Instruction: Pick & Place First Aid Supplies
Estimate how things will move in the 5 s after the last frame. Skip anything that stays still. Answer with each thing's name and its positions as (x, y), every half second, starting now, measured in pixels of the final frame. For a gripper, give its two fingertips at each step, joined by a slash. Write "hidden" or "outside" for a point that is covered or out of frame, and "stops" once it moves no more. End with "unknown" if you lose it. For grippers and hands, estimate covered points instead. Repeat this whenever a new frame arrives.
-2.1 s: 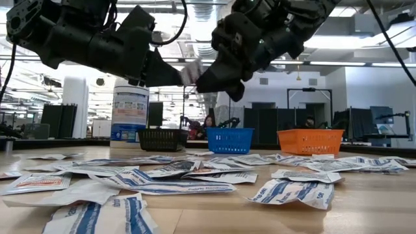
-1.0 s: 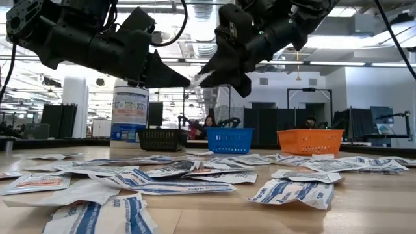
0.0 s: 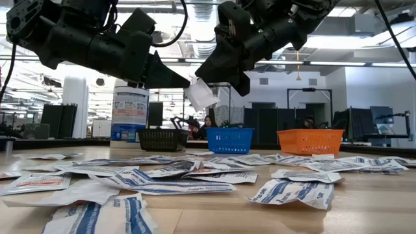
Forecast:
white bandage packet: (201, 95) (203, 89) (203, 89) (204, 88) (206, 90) (209, 93) (207, 93) (201, 86) (204, 89) (205, 91) (205, 86)
left gripper: (190, 85)/(189, 83) (191, 79)/(190, 77) (192, 75)/(192, 72) (193, 70)/(193, 68) (194, 73)/(194, 67) (195, 75)/(196, 67) (196, 73)/(197, 67) (197, 72)/(197, 67) (197, 71)/(197, 68) (197, 71)/(196, 68) (198, 66)/(197, 63)
right gripper: (198, 77)/(195, 73) (198, 77)/(195, 73) (199, 79)/(196, 75) (199, 80)/(198, 77) (202, 80)/(200, 77) (205, 84)/(203, 81) (203, 83)/(202, 80) (198, 75)/(197, 73) (200, 80)/(199, 77) (201, 81)/(200, 78) (205, 87)/(204, 84)

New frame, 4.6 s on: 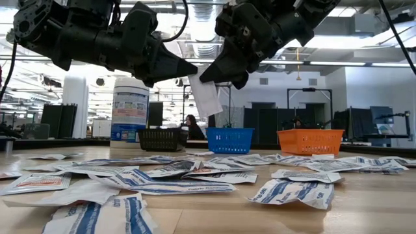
white bandage packet: (205, 91) (206, 84) (207, 77) (208, 74) (217, 89) (224, 102) (229, 111) hidden hidden hidden hidden
left gripper: (197, 71)/(196, 68) (198, 64)/(197, 62) (199, 58)/(198, 55) (198, 53)/(198, 50) (197, 51)/(198, 46) (197, 51)/(198, 46) (197, 53)/(198, 47) (194, 68)/(196, 63) (144, 90)/(148, 85) (92, 129)/(98, 126) (68, 154)/(73, 153)
right gripper: (201, 81)/(200, 78) (206, 89)/(205, 86) (212, 97)/(210, 93) (216, 99)/(214, 95) (229, 111)/(227, 108) (235, 120)/(233, 118) (238, 125)/(235, 123) (232, 121)/(228, 117) (239, 94)/(236, 91) (240, 89)/(237, 86) (240, 90)/(236, 86)

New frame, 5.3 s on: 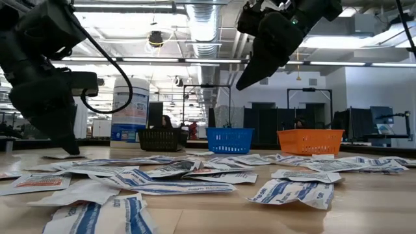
small white sachet: (64, 156) (144, 111) hidden hidden hidden hidden hidden hidden hidden hidden hidden
blue-striped bandage packet: (152, 159) (152, 159) (152, 159) (152, 159) (152, 159) (152, 159) (157, 144) (170, 131) (172, 128) (173, 128) (175, 130)
left gripper: (75, 155)/(79, 153) (140, 102)/(142, 100) (148, 107)/(151, 104) (152, 117)/(157, 113) (156, 126)/(162, 121) (160, 154)/(164, 151) (162, 142)/(166, 139) (174, 129)/(176, 127) (176, 125)/(177, 123) (178, 122)/(180, 120) (181, 118)/(183, 115)
right gripper: (239, 90)/(236, 86) (232, 84)/(229, 79) (228, 91)/(225, 87) (225, 99)/(221, 95) (221, 107)/(217, 104) (213, 114)/(209, 109) (209, 116)/(205, 110) (201, 118)/(195, 111) (194, 122)/(187, 115) (194, 122)/(187, 115) (190, 118)/(186, 113)

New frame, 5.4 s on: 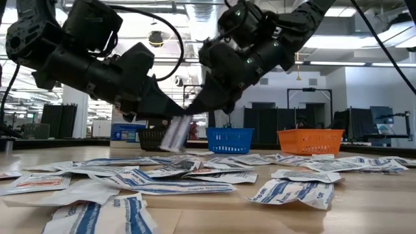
blue-striped bandage packet: (176, 133) (164, 116) (164, 107) (190, 72) (212, 103) (229, 127) hidden hidden hidden hidden hidden
right gripper: (187, 114)/(185, 112) (176, 99)/(174, 96) (177, 91)/(175, 87) (200, 61)/(198, 58) (219, 91)/(217, 88) (234, 115)/(232, 113) (232, 117)/(229, 115) (234, 115)/(230, 113) (250, 96)/(246, 94) (237, 112)/(232, 109) (217, 138)/(210, 133)

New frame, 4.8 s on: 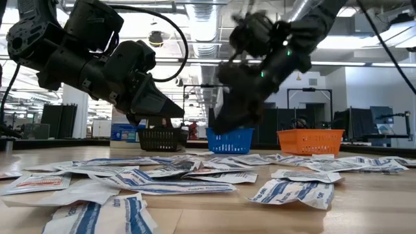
small white sachet: (200, 153) (200, 153) (200, 153) (200, 153) (198, 153) (200, 148) (218, 125) (229, 111) hidden hidden hidden
right gripper: (217, 135)/(212, 131) (216, 141)/(207, 137) (223, 146)/(211, 142) (216, 154)/(203, 151) (215, 155)/(207, 152) (216, 150)/(213, 148) (232, 125)/(229, 123) (245, 110)/(242, 108) (254, 112)/(250, 110) (263, 113)/(258, 111) (267, 116)/(261, 114)

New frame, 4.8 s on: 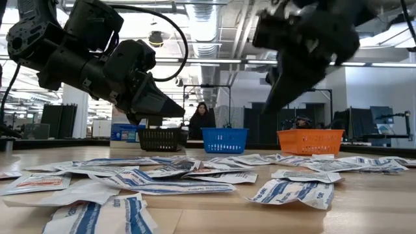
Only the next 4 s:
white printed wipe packet: (252, 160) (251, 150) (250, 140) (249, 131) (222, 111) (216, 108) (216, 107) (210, 104) (203, 102)
left gripper: (181, 117)/(185, 112) (182, 116)/(185, 111) (183, 115)/(186, 110) (183, 114)/(187, 109) (191, 109)/(195, 103) (197, 107)/(201, 99) (197, 107)/(200, 100) (197, 107)/(199, 101) (197, 106)/(198, 103)
right gripper: (268, 114)/(263, 112) (264, 120)/(258, 117) (259, 125)/(254, 123) (255, 131)/(250, 129) (227, 107)/(224, 105) (222, 101)/(219, 98) (225, 102)/(222, 98) (224, 104)/(221, 101) (223, 106)/(219, 103)

